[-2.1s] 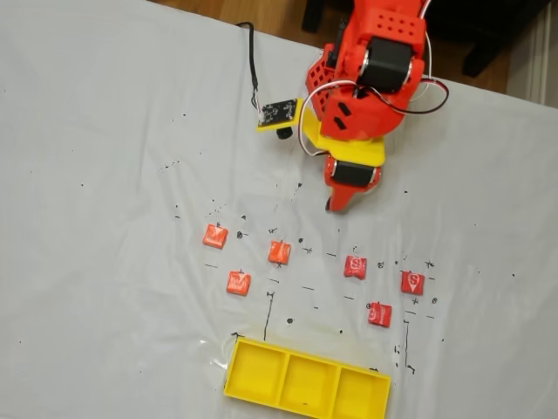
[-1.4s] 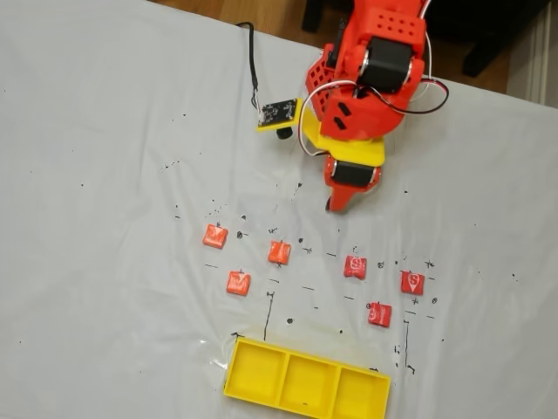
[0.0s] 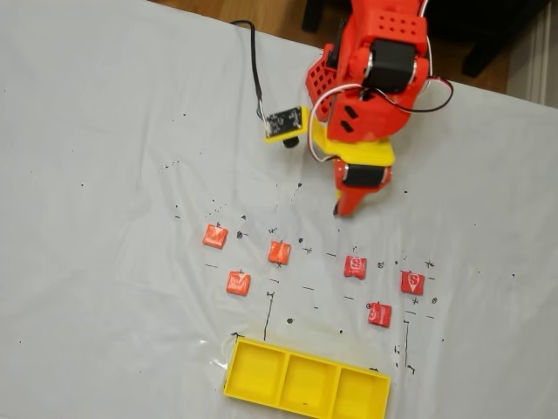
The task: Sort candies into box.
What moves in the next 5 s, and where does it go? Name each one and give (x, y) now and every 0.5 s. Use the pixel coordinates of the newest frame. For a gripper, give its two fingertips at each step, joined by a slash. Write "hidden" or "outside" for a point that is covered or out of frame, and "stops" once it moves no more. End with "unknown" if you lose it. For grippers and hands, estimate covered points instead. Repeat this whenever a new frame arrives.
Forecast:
red and yellow gripper: (340, 215)/(340, 208) (372, 212)/(370, 204) (414, 248)/(412, 236) (444, 295)/(442, 278) (443, 304)/(440, 280) (430, 334)/(426, 281) (421, 334)/(418, 278) (414, 322)/(412, 269) (414, 312)/(412, 270) (415, 302)/(413, 271) (413, 305)/(411, 282)

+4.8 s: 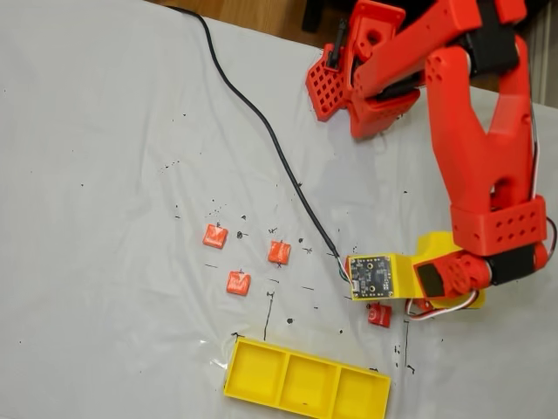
red wrapped candy: hidden (399, 317) (375, 375) hidden hidden hidden (349, 381) stops
red and yellow gripper: (415, 295)/(414, 272) (408, 325)/(405, 301) (382, 389)/(380, 363) (368, 416)/(366, 386) (365, 412)/(363, 375) (376, 380)/(372, 347) (394, 330)/(392, 307) (396, 320)/(394, 292) (387, 337)/(385, 295) (384, 348)/(382, 300) (381, 327)/(381, 304)

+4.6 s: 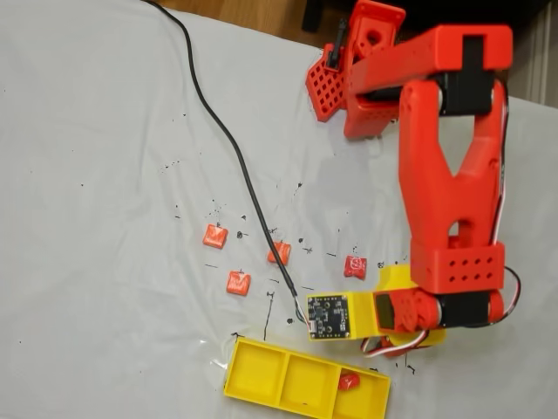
red wrapped candy: hidden hidden hidden (351, 369) hidden hidden (303, 392) stops
red and yellow gripper: (385, 349)/(382, 302) (383, 327)/(382, 304) (374, 351)/(372, 326) (338, 395)/(338, 369) (314, 408)/(315, 383) (313, 404)/(314, 380) (312, 399)/(314, 376) (328, 354)/(329, 337) (354, 278)/(353, 259) (361, 314)/(354, 259) (361, 313)/(355, 257)

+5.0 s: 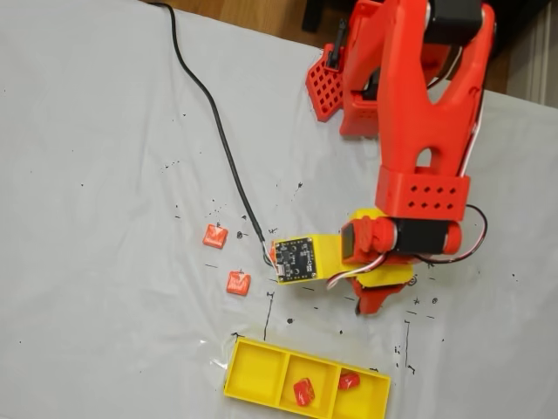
red wrapped candy: hidden hidden hidden (324, 301) (276, 356) (254, 371) (251, 382) hidden (260, 372) stops
red and yellow gripper: (361, 313)/(355, 257) (358, 305)/(353, 261) (355, 297)/(351, 265) (331, 316)/(329, 290) (282, 372)/(281, 346) (260, 386)/(260, 361) (255, 397)/(256, 372) (261, 417)/(256, 371) (262, 372)/(262, 357) (258, 294)/(259, 281) (263, 263)/(264, 236)

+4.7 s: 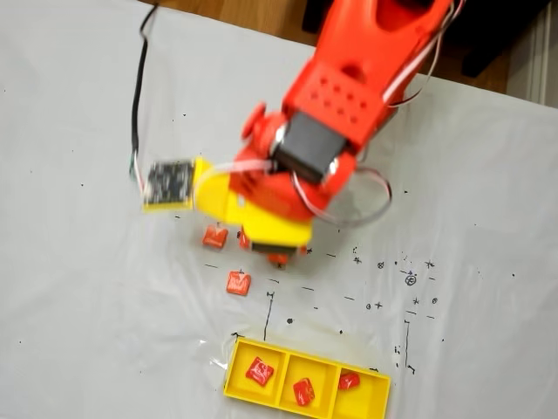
orange wrapped candy: (279, 252) hidden hidden hidden hidden hidden hidden (304, 289) (344, 355) (354, 377) (363, 399)
red and yellow gripper: (253, 250)/(254, 237) (269, 272)/(270, 235) (278, 281)/(277, 238) (282, 290)/(281, 240) (284, 296)/(281, 243) (283, 286)/(281, 244) (292, 286)/(289, 254) (311, 305)/(308, 279) (352, 375)/(350, 345) (362, 396)/(358, 366) (372, 417)/(367, 388)

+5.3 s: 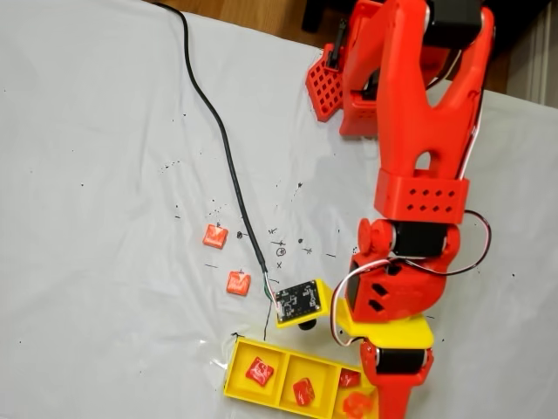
red and yellow gripper: (389, 417)/(367, 388) (381, 406)/(368, 383) (332, 357)/(330, 341) (265, 289)/(266, 276) (226, 303)/(228, 283) (227, 317)/(229, 273) (236, 319)/(237, 268) (239, 323)/(240, 267) (238, 326)/(240, 268) (234, 322)/(237, 274) (234, 305)/(236, 274)

